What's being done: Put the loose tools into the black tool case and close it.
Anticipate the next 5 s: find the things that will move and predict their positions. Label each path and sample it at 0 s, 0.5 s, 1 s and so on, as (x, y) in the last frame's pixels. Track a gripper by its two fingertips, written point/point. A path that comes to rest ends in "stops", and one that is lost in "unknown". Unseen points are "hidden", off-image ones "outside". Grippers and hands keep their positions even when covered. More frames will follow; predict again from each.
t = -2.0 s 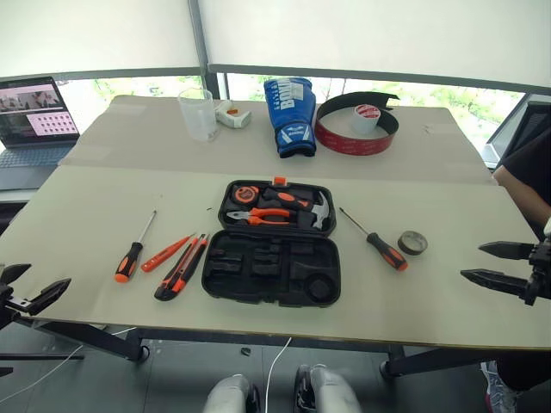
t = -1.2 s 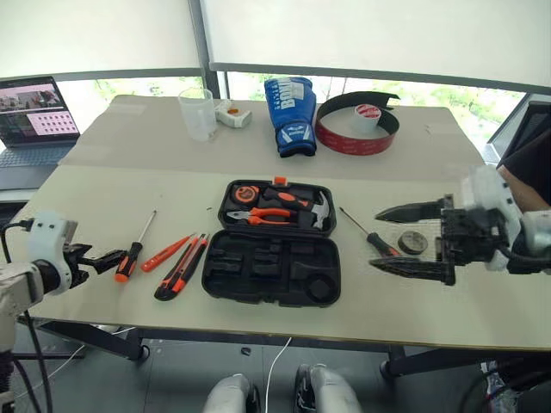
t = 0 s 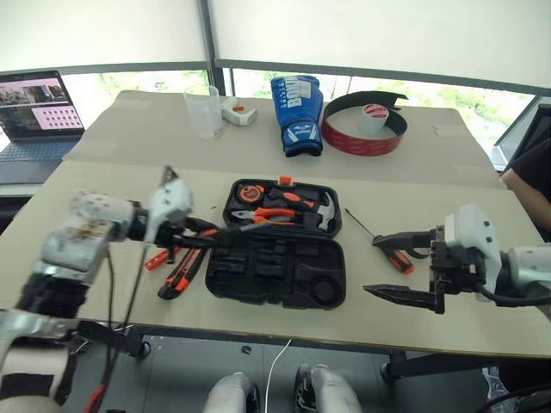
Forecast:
black and orange screwdriver: (229, 231) (267, 240) (265, 239) (264, 237) (267, 239) (268, 238) (263, 238) (263, 238) (259, 238) stops
black and orange screwdriver: (386, 245) (386, 245) (386, 245) (386, 245) (386, 245) (385, 245) (381, 244) (381, 244) (345, 200) (284, 233) (283, 248)
left gripper: (217, 227)/(219, 243) (244, 235)/(244, 244) (245, 232)/(244, 244) (270, 234)/(269, 238) (261, 231)/(259, 237) (272, 223)/(269, 235) (263, 204)/(260, 241) (272, 223)/(266, 266) (222, 251)/(218, 292) (196, 251)/(201, 292) (192, 242)/(200, 282)
right gripper: (372, 243)/(362, 287) (373, 238)/(358, 281) (374, 227)/(357, 267) (368, 230)/(353, 271) (370, 226)/(353, 267) (386, 236)/(366, 269) (419, 257)/(394, 277) (403, 257)/(381, 267) (371, 212)/(360, 224) (316, 230)/(312, 247) (312, 242)/(310, 258)

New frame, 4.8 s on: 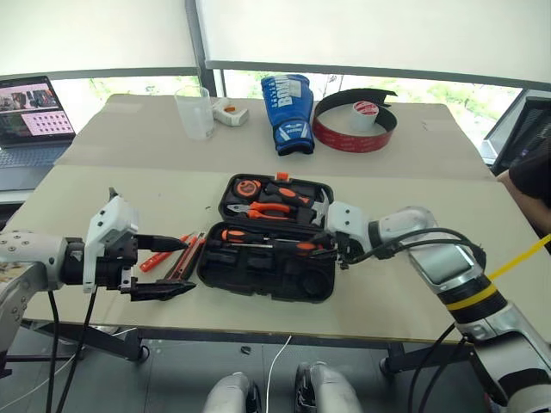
black and orange screwdriver: (281, 247) (288, 250) (284, 250) (281, 251) (283, 251) (289, 252) stops
orange voltage tester pen: (164, 253) (164, 253) (164, 253) (164, 253) (164, 253) (167, 252) (169, 249) (187, 248) (215, 249) (244, 251) (248, 253)
left gripper: (189, 245)/(196, 285) (197, 238)/(205, 277) (195, 240)/(203, 278) (193, 242)/(202, 279) (152, 254)/(168, 284) (117, 255)/(140, 278) (143, 245)/(157, 261) (174, 243)/(182, 255) (202, 243)/(207, 255) (230, 243)/(233, 255) (236, 245)/(236, 256)
right gripper: (310, 240)/(308, 256) (316, 244)/(313, 261) (301, 245)/(299, 258) (286, 246)/(284, 255) (288, 232)/(277, 251) (300, 224)/(291, 265) (305, 230)/(300, 276) (310, 233)/(302, 278) (315, 236)/(303, 280) (319, 239)/(305, 282) (321, 237)/(306, 280)

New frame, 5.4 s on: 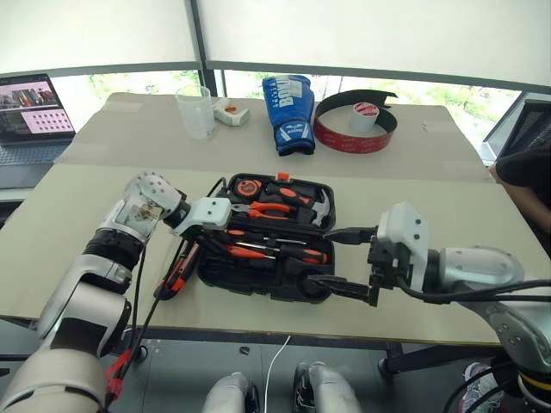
orange and black utility knife: (182, 266) (185, 266) (183, 267) (179, 269) (181, 268) (188, 265) (187, 247) (224, 254) (248, 271) (253, 274) (254, 276)
left gripper: (232, 244)/(232, 256) (238, 233)/(238, 243) (246, 243)/(244, 249) (222, 229)/(226, 242) (183, 236)/(200, 256) (160, 265)/(185, 285) (172, 250)/(185, 265) (200, 246)/(200, 268) (225, 252)/(217, 276) (240, 243)/(228, 279) (241, 257)/(236, 271)
right gripper: (322, 236)/(307, 277) (322, 237)/(307, 278) (322, 237)/(308, 278) (320, 238)/(307, 279) (312, 240)/(304, 283) (303, 242)/(300, 289) (309, 246)/(304, 292) (320, 250)/(314, 296) (325, 252)/(314, 298) (326, 251)/(314, 296) (324, 249)/(311, 294)

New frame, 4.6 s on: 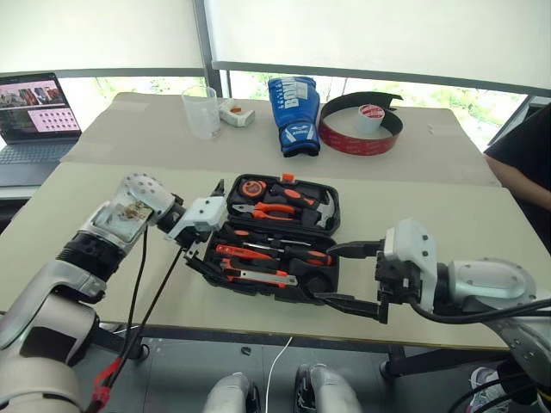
black electrical tape roll: hidden hidden hidden hidden hidden (417, 244) (417, 244) (415, 243) (362, 247) (320, 270) (318, 284)
left gripper: (243, 241)/(231, 281) (240, 262)/(238, 268) (235, 262)/(232, 268) (253, 256)/(251, 262) (258, 261)/(255, 266) (253, 235)/(248, 255) (251, 215)/(247, 249) (251, 213)/(250, 253) (246, 231)/(243, 273) (242, 243)/(237, 286) (221, 241)/(218, 270)
right gripper: (326, 250)/(313, 295) (323, 249)/(311, 293) (324, 251)/(312, 296) (324, 250)/(312, 295) (324, 250)/(311, 293) (376, 248)/(357, 282) (415, 238)/(392, 260) (414, 236)/(397, 247) (360, 247)/(349, 257) (317, 272)/(311, 286) (326, 270)/(324, 281)

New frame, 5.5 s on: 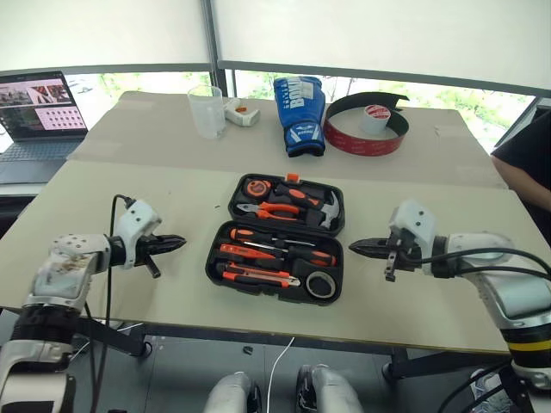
black tool case: (275, 240) (279, 247) (284, 256) (288, 262) (283, 262) (284, 257) (293, 221) (291, 238) (297, 245) (306, 245) (308, 246)
black and orange screwdriver: (265, 238) (267, 246) (270, 255) (273, 262) (269, 263) (271, 260) (277, 234) hidden hidden hidden hidden
black and orange screwdriver: (294, 253) (297, 260) (301, 268) (305, 276) (300, 275) (301, 271) (306, 243) hidden hidden hidden hidden
orange voltage tester pen: (249, 252) (251, 261) (253, 272) (256, 281) (252, 282) (253, 278) (262, 250) (263, 257) hidden hidden hidden
orange and black utility knife: (255, 276) (259, 285) (265, 297) (269, 307) (266, 307) (267, 302) (275, 270) (273, 268) hidden hidden hidden
black electrical tape roll: (320, 285) (326, 292) (333, 302) (339, 310) (335, 309) (337, 303) (339, 269) (334, 268) hidden hidden hidden
left gripper: (186, 239)/(186, 243) (196, 232)/(201, 239) (195, 226)/(206, 238) (219, 216)/(227, 225) (235, 215)/(237, 221) (231, 210)/(232, 215) (231, 186)/(231, 191) (198, 205)/(210, 217) (216, 212)/(225, 221) (248, 213)/(250, 218) (266, 237)/(266, 240)
right gripper: (349, 246)/(349, 249) (358, 242)/(352, 248) (368, 236)/(356, 246) (350, 223)/(341, 231) (339, 224)/(336, 229) (341, 220)/(339, 225) (355, 194)/(352, 199) (381, 214)/(367, 224) (369, 239)/(359, 247) (348, 261)/(345, 266) (353, 260)/(352, 263)

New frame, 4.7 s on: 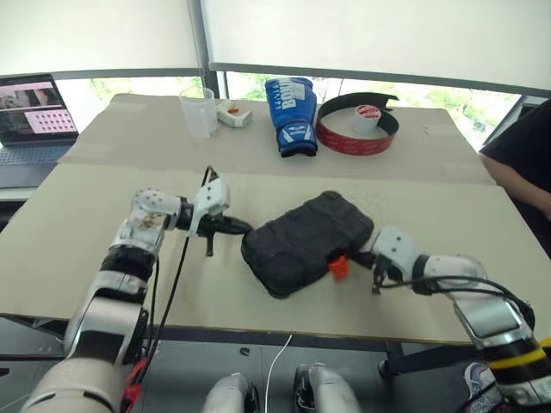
black tool case: (307, 244) (309, 247) (311, 248) (309, 246) (302, 243) (304, 243) (299, 241) (296, 239) (296, 239) (290, 237) (286, 236)
left gripper: (252, 227)/(252, 231) (275, 243)/(274, 247) (287, 249)/(286, 252) (288, 248)/(287, 251) (288, 245)/(288, 249) (285, 241)/(284, 244) (283, 237)/(282, 241) stops
right gripper: (349, 252)/(347, 256) (357, 265)/(356, 268) (351, 272)/(351, 276) (342, 270)/(341, 273) (341, 257)/(340, 260) (352, 264)/(351, 267) (344, 249)/(343, 252) (341, 246)/(340, 248) (339, 248)/(338, 250) (331, 250)/(330, 253) (332, 241)/(331, 244)

